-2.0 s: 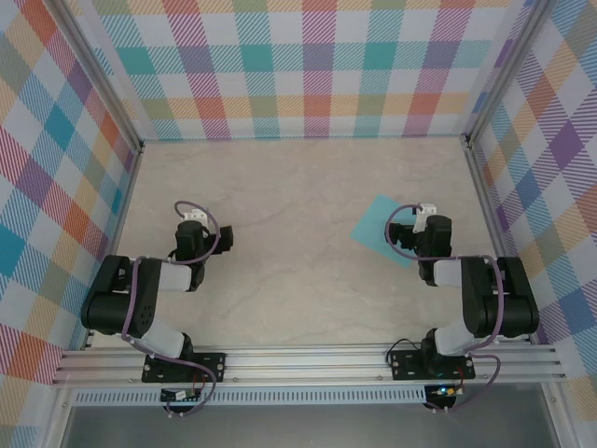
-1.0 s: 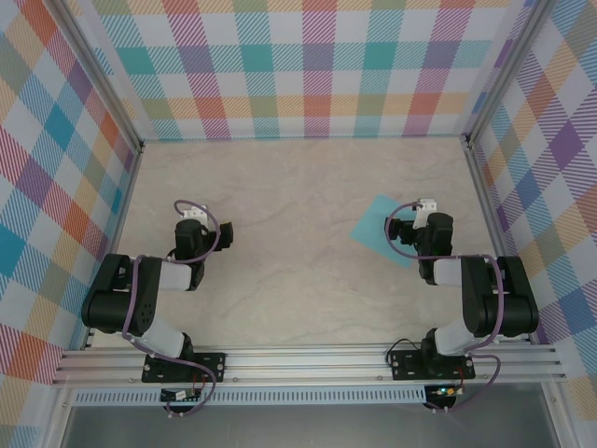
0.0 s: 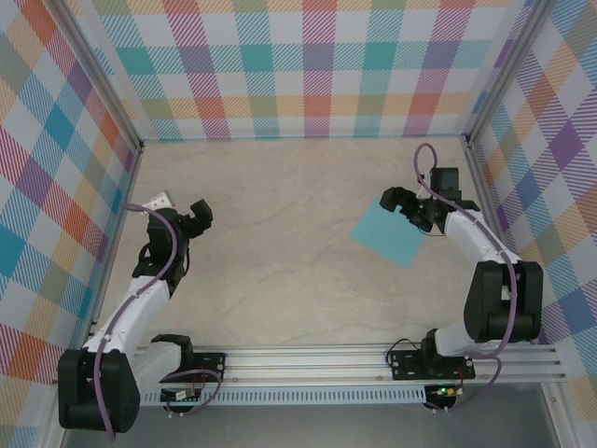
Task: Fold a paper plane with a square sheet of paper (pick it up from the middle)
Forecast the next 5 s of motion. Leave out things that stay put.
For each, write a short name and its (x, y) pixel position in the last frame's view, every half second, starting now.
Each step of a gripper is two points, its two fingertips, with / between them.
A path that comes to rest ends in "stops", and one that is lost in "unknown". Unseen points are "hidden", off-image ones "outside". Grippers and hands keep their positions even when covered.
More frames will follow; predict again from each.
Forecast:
light blue paper sheet: (393, 230) (393, 230) (392, 229) (382, 230) (355, 233) (350, 236) (340, 239) (336, 241) stops
robot's left gripper: (169, 219)/(199, 204) (193, 234)/(218, 218) (207, 243)/(230, 227) (215, 248)/(238, 233) (226, 251)/(251, 238) (231, 252)/(256, 240) (231, 251)/(256, 239) (239, 249)/(264, 238) (242, 247)/(267, 237) stops
robot's right gripper: (384, 202)/(409, 215) (370, 216)/(390, 230) (352, 208)/(373, 220) (339, 221)/(359, 228) (318, 245)/(339, 245) (328, 249)/(349, 253) (302, 250)/(321, 258) (337, 230)/(356, 238) (339, 243)/(357, 253) (335, 244)/(360, 251) (318, 242)/(350, 242)

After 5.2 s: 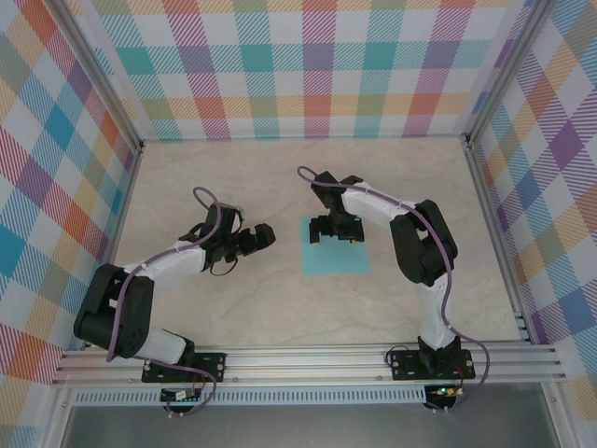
light blue paper sheet: (334, 245) (334, 245) (334, 245) (334, 245) (334, 245) (333, 244) (325, 240) (308, 236) (321, 245) (327, 248) (327, 249)
robot's left gripper: (247, 248)/(272, 238) (249, 247)/(275, 237) (250, 247)/(275, 237) (249, 247)/(275, 238) (249, 247)/(275, 238) (249, 246)/(275, 236) (247, 244)/(273, 234) (251, 243)/(277, 234) (265, 248)/(288, 240) (274, 244)/(294, 237) (276, 244)/(296, 237)
robot's right gripper: (319, 242)/(350, 241) (318, 245)/(348, 244) (318, 246)/(348, 245) (319, 246)/(345, 245) (320, 246)/(343, 245) (326, 246)/(337, 246) (312, 231)/(321, 232) (311, 239)/(320, 244) (324, 242)/(338, 250) (333, 247)/(350, 254) (330, 246)/(350, 254)

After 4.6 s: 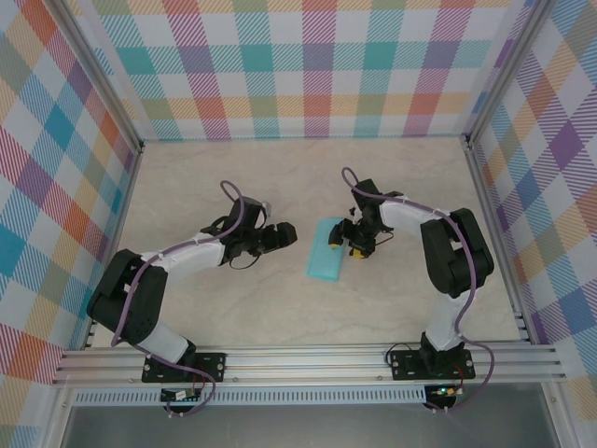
robot's left gripper: (275, 244)/(295, 237) (277, 244)/(296, 237) (277, 244)/(296, 237) (277, 243)/(296, 237) (296, 237)/(297, 236) (314, 240)/(314, 240) (318, 244)/(318, 244) stops
robot's right gripper: (332, 247)/(350, 254) (329, 246)/(350, 254) (328, 246)/(351, 254) (328, 247)/(351, 254) (329, 248)/(352, 254) (329, 248)/(352, 254) (329, 248)/(352, 255) (328, 246)/(351, 253) (333, 230)/(335, 231) (330, 245)/(330, 245) (336, 255)/(336, 255)

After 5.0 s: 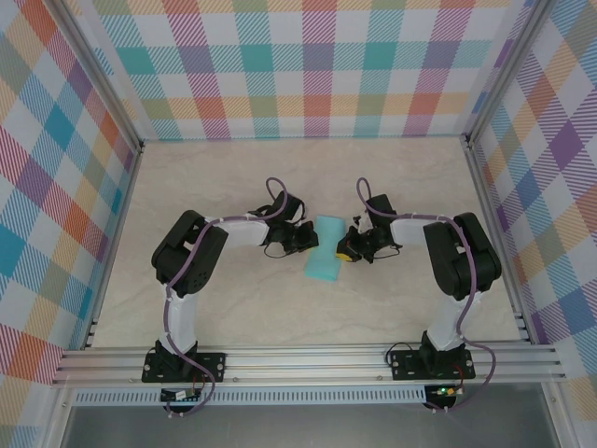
robot's right gripper: (336, 255)/(336, 255) (333, 252)/(333, 252) (336, 263)/(336, 263) (332, 265)/(332, 265) (332, 270)/(332, 270) (332, 280)/(332, 280) (332, 275)/(332, 275) (329, 279)/(329, 279) (328, 274)/(328, 274) (332, 272)/(332, 272) (336, 263)/(336, 263)

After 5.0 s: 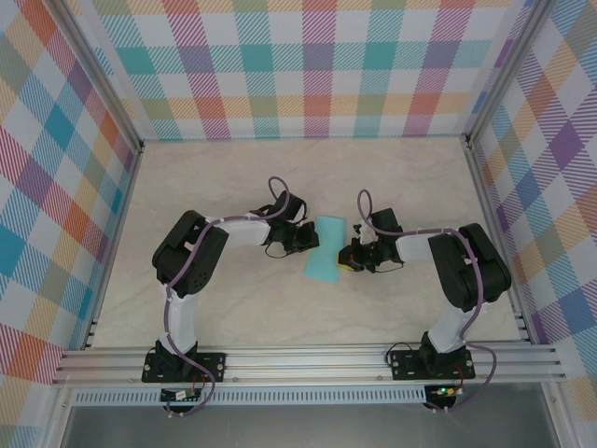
robot's right gripper: (336, 263)/(336, 263) (336, 242)/(336, 242) (338, 247)/(338, 247) (340, 237)/(340, 237) (341, 233)/(342, 233) (343, 231)/(343, 231) (343, 220)/(343, 220) (345, 224)/(345, 224) (345, 225)/(345, 225) (349, 223)/(349, 223) (329, 272)/(329, 272)

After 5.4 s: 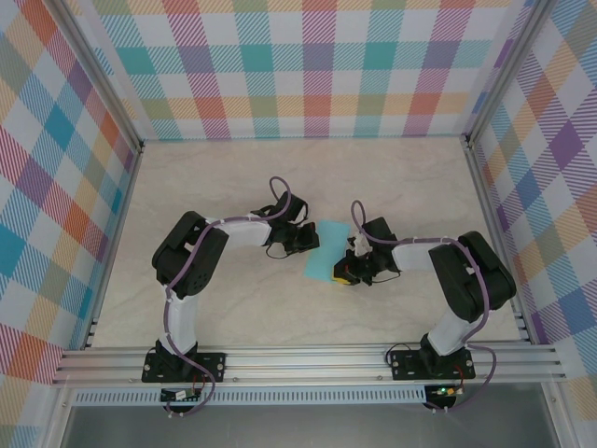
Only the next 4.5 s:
robot's left gripper: (318, 247)/(318, 247) (307, 247)/(316, 244) (305, 251)/(318, 246) (306, 255)/(318, 250) (306, 256)/(319, 250) (307, 256)/(320, 250) (309, 256)/(322, 250) (306, 254)/(322, 248) (310, 255)/(323, 250) (312, 256)/(323, 251)
robot's right gripper: (332, 278)/(332, 278) (336, 267)/(336, 267) (335, 255)/(340, 258) stops

